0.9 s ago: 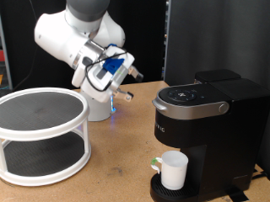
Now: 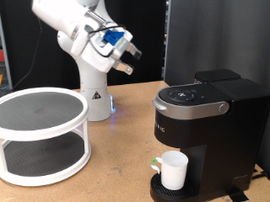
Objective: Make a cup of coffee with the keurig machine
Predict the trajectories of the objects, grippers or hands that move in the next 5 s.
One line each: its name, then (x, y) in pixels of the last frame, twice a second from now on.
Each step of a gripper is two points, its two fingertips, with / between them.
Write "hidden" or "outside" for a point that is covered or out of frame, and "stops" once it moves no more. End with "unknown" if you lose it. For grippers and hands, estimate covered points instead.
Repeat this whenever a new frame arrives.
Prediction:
robot gripper: (139, 57)/(131, 71) (143, 57)/(145, 69) (147, 58)/(158, 67) (154, 57)/(171, 65) (165, 54)/(183, 62) (179, 52)/(198, 60) (184, 57)/(204, 64) (182, 62)/(202, 71) (180, 70)/(197, 78) (179, 78)/(192, 83) (179, 85)/(187, 89)

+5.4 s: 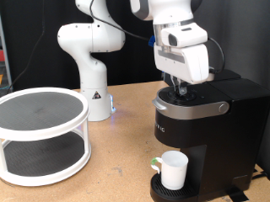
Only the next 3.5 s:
robot gripper: (178, 92)/(183, 94) (179, 93)/(183, 96) (179, 94)/(183, 97) (178, 95)/(183, 99) (176, 95)/(181, 99) (175, 95)/(180, 98) (176, 93)/(181, 96) (172, 87)/(176, 89)

